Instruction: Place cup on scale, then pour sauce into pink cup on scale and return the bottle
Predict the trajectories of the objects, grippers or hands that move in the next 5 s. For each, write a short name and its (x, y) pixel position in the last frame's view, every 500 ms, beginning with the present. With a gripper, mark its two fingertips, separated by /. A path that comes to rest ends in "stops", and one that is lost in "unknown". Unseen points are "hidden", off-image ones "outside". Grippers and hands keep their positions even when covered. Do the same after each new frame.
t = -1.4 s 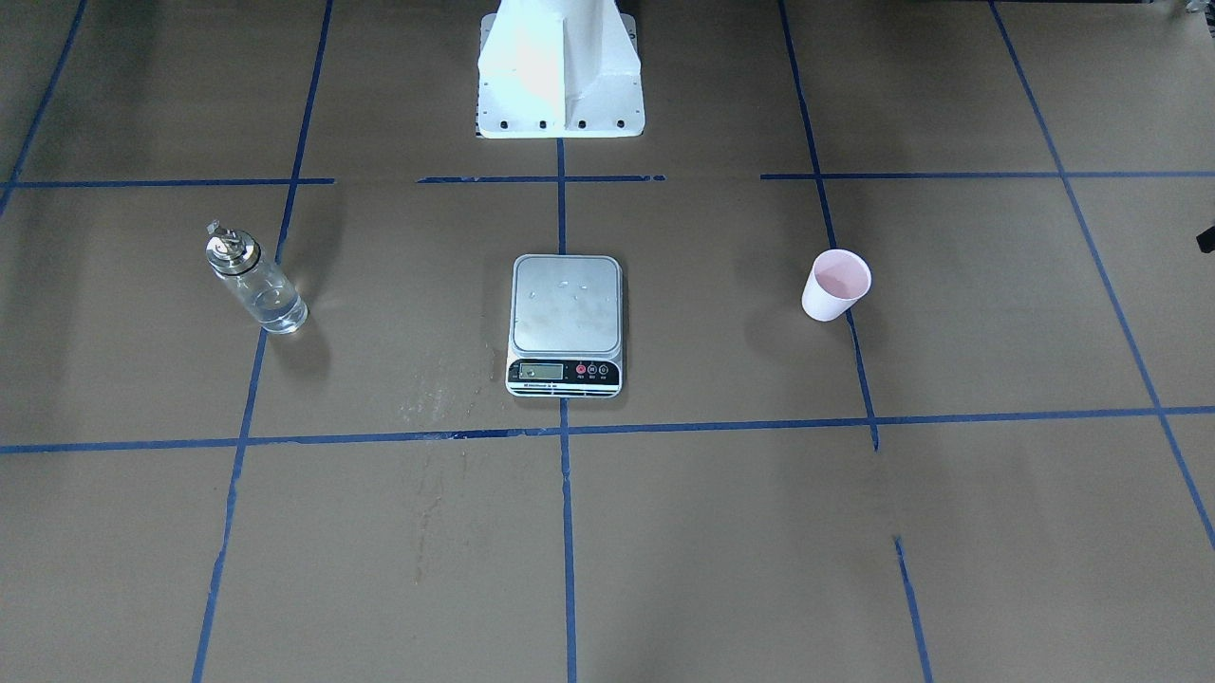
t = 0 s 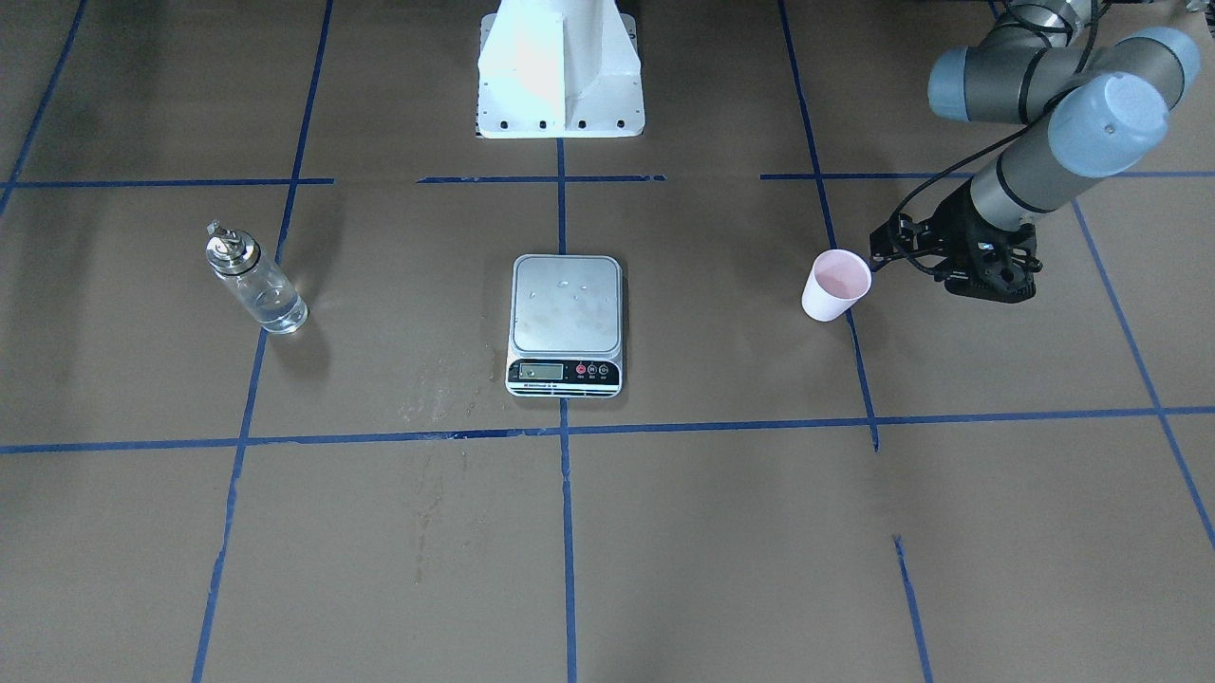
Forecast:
pink cup: (835, 285) (835, 285) (832, 284) (789, 278) (746, 272) (697, 270) (635, 279) (574, 289) (562, 292) stops
robot's left gripper: (934, 275)/(875, 264) (916, 276)/(859, 265) (892, 286)/(843, 276) (867, 290)/(865, 290) (833, 277)/(831, 276) (706, 257)/(704, 257) (624, 263)/(621, 263) (597, 272)/(595, 272) (594, 280)/(592, 280) (601, 275)/(578, 274) (613, 242)/(580, 238)

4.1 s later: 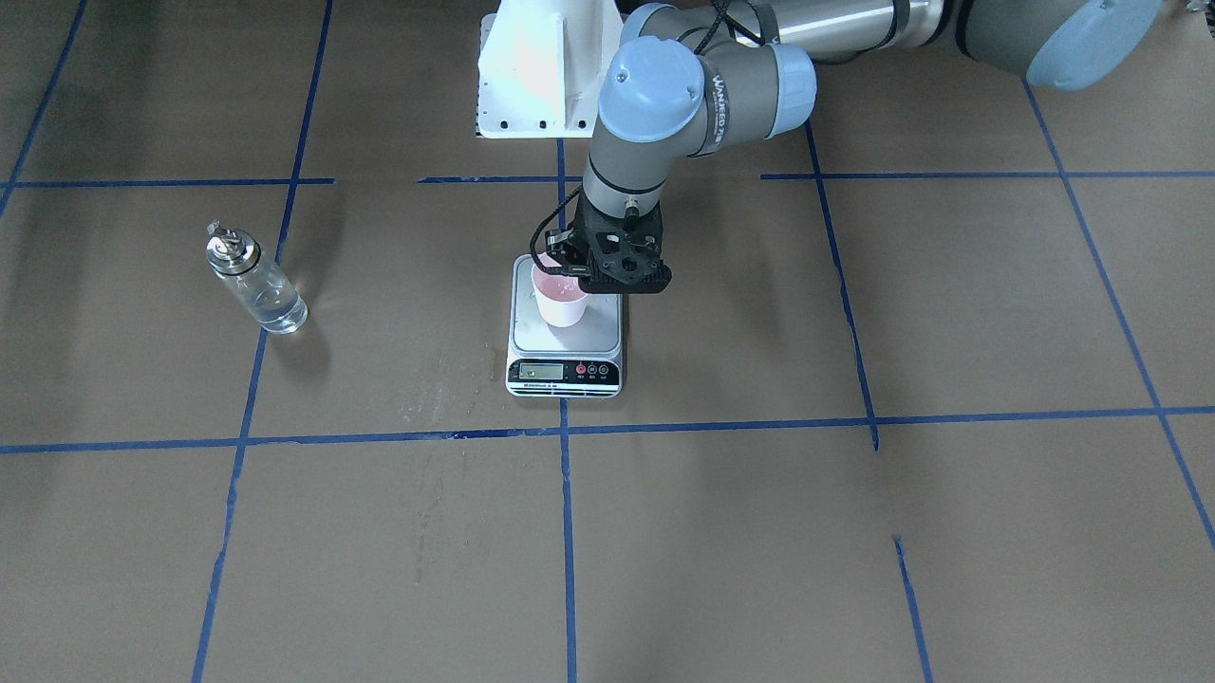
robot's left gripper: (594, 280)/(591, 280) (601, 268)/(571, 267) (633, 233)/(599, 228) (678, 235)/(644, 230) (689, 241)/(654, 237) (693, 242)/(656, 237) (694, 244)/(656, 239) (697, 243)/(656, 238) (705, 240)/(651, 234) stops
robot's right gripper: outside outside outside (113, 220)/(36, 256) (216, 197)/(136, 219) (243, 195)/(162, 204) (268, 198)/(190, 200) (272, 230)/(196, 228) (283, 249)/(208, 245) (294, 261)/(221, 257) (292, 268)/(218, 263)

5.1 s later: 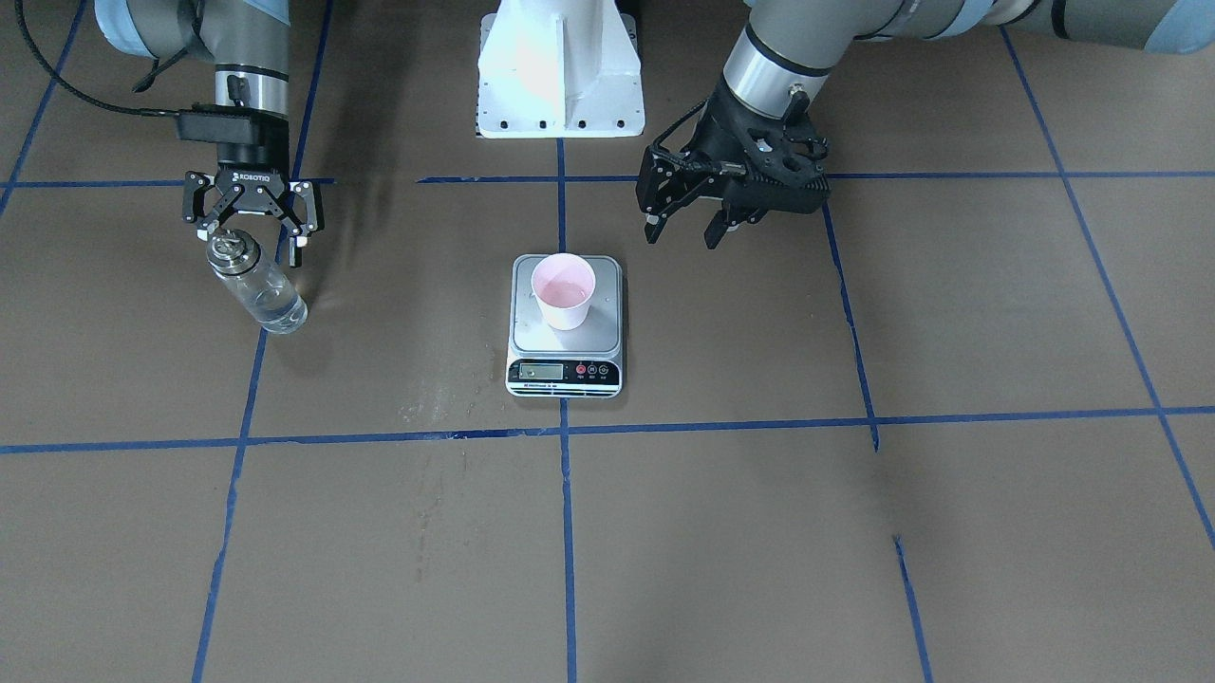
clear glass bottle with metal spout: (256, 281) (256, 281) (256, 281) (256, 281) (256, 281) (259, 282) (264, 283) (275, 275) (318, 271) (368, 269) (402, 269)
robot's left gripper: (707, 241)/(652, 235) (707, 241)/(652, 235) (707, 242)/(652, 236) (708, 242)/(653, 236) (708, 241)/(653, 235) (709, 240)/(654, 235) (711, 232)/(655, 227) (712, 228)/(656, 222) (712, 224)/(655, 218) (714, 222)/(657, 215) (725, 220)/(669, 213)
robot's right gripper: (293, 269)/(219, 264) (294, 275)/(221, 270) (302, 278)/(230, 274) (304, 284)/(232, 280) (294, 294)/(222, 288) (299, 306)/(227, 301) (292, 315)/(239, 312) (304, 308)/(251, 309) (358, 304)/(302, 304) (420, 299)/(364, 293) (420, 302)/(370, 293)

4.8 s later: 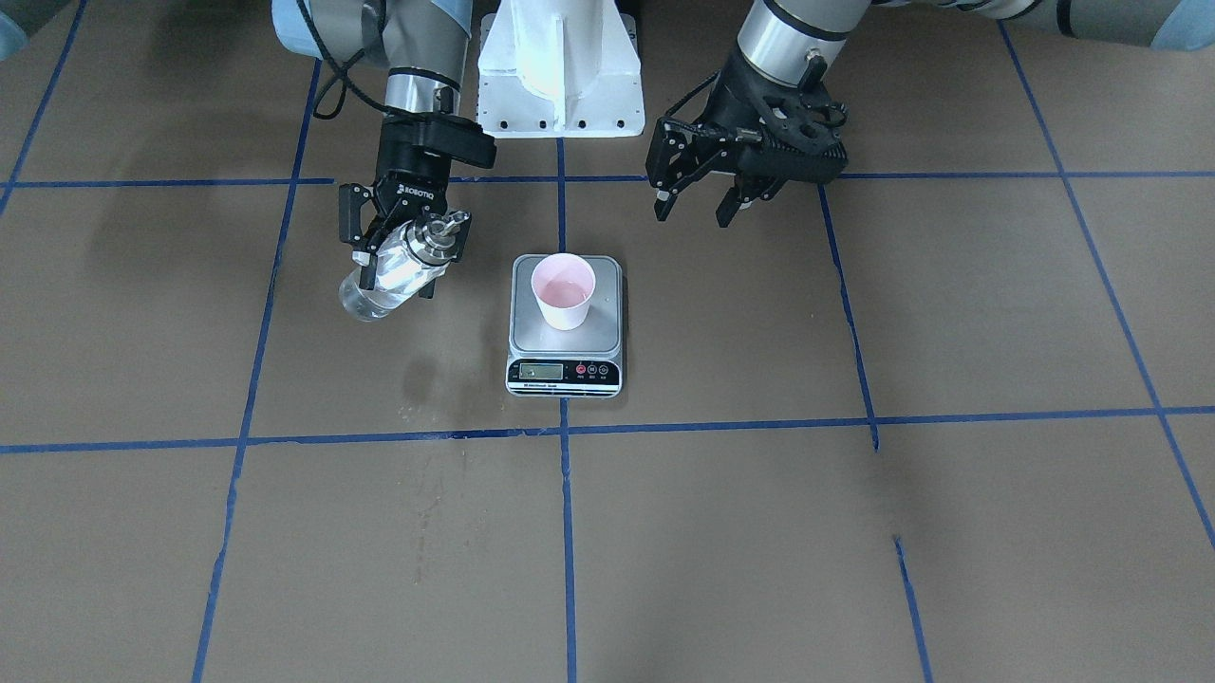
clear glass bottle with metal spout: (402, 268) (402, 271) (413, 276) (425, 282) (435, 286) (435, 285) (434, 284) (431, 283) (428, 276) (426, 263) (381, 260)
robot's left gripper: (719, 221)/(662, 214) (758, 220)/(697, 211) (808, 224)/(729, 212) (813, 225)/(735, 214) (812, 224)/(734, 212) (812, 224)/(734, 212) (811, 224)/(733, 212) (810, 223)/(731, 211) (807, 222)/(729, 209) stops
robot's right gripper: (421, 300)/(368, 293) (428, 303)/(383, 293) (435, 298)/(401, 283) (436, 310)/(415, 293) (434, 319)/(423, 301) (430, 319)/(430, 299) (426, 319)/(430, 299) (421, 320)/(424, 299) (412, 316)/(391, 293) (447, 293)/(397, 280) (419, 291)/(361, 290)

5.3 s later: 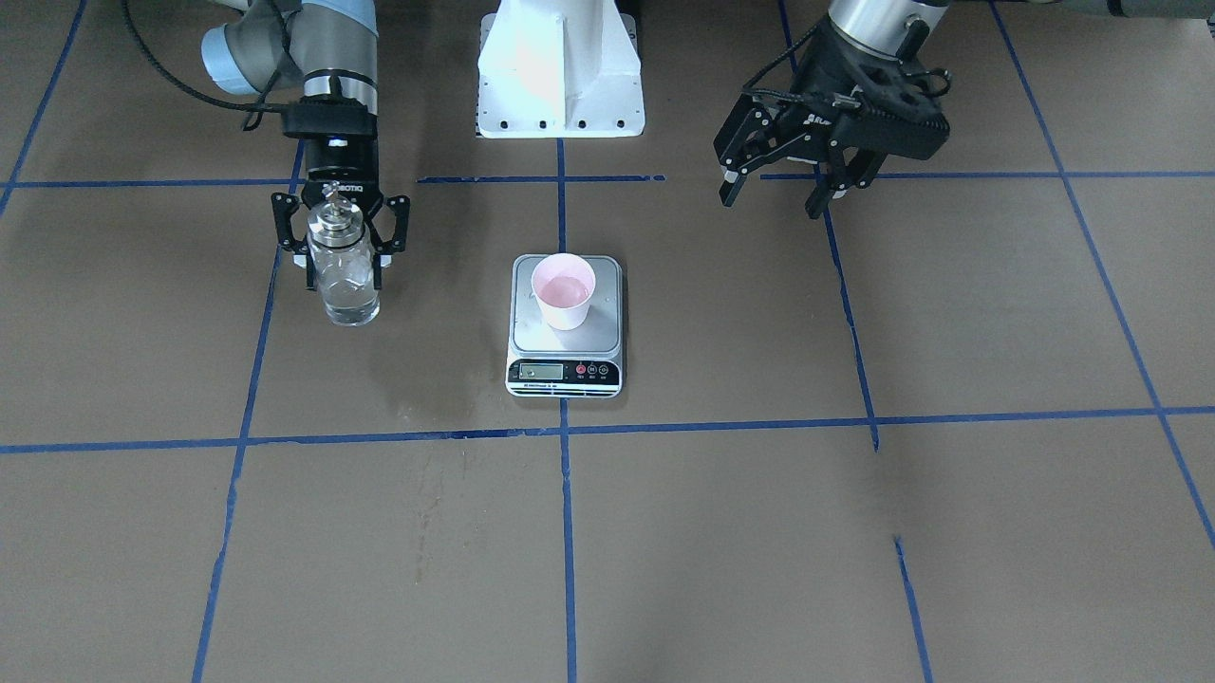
clear glass bottle with metal spout: (344, 262) (298, 266) (267, 277) (249, 289) stops
robot's right gripper: (373, 293)/(315, 293) (300, 301)/(247, 302) (279, 315)/(228, 315) (272, 319)/(221, 318) (275, 319)/(224, 318) (276, 320)/(225, 319) (278, 320)/(228, 319) (286, 318)/(216, 316) (294, 308)/(223, 307) (297, 288)/(226, 288) (297, 253)/(226, 256)

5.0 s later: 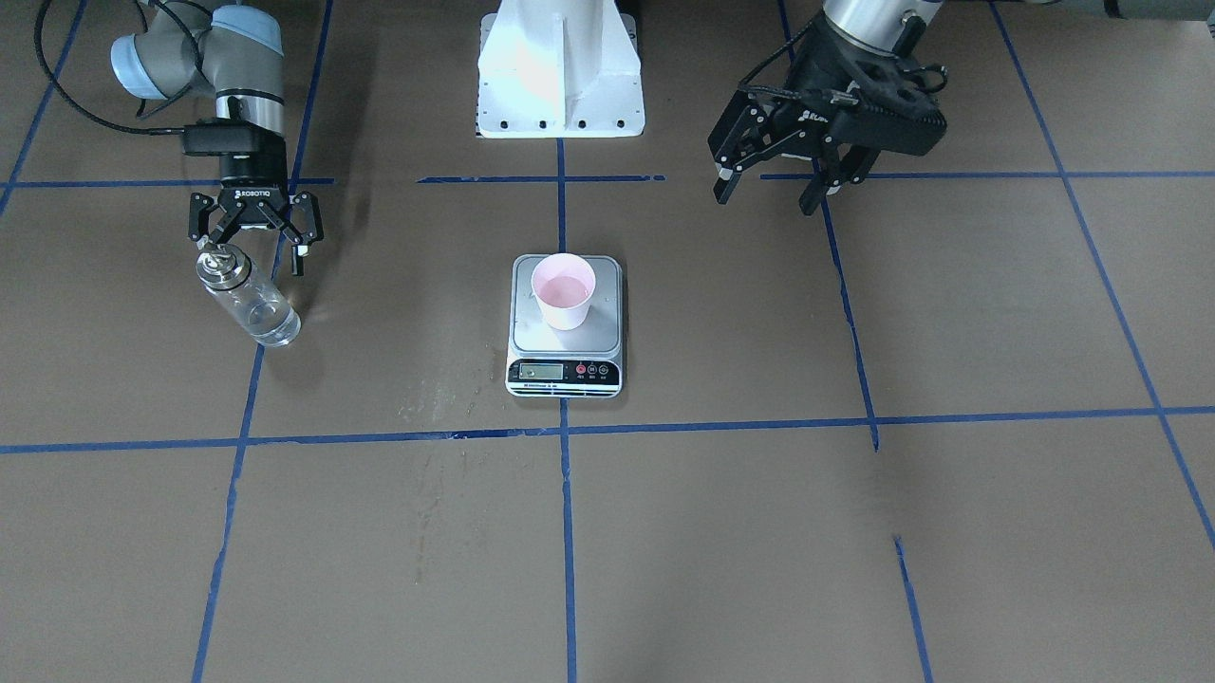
robot's left gripper: (802, 208)/(723, 196) (802, 205)/(724, 192) (804, 204)/(726, 192) (806, 209)/(728, 197) (833, 230)/(753, 217) (985, 282)/(898, 268) (1197, 327)/(1102, 308) outside outside outside outside
robot's right gripper: (297, 254)/(226, 258) (263, 226)/(195, 234) (229, 224)/(162, 234) (198, 246)/(128, 252) (152, 284)/(78, 290) (95, 329)/(18, 336) outside outside outside outside outside

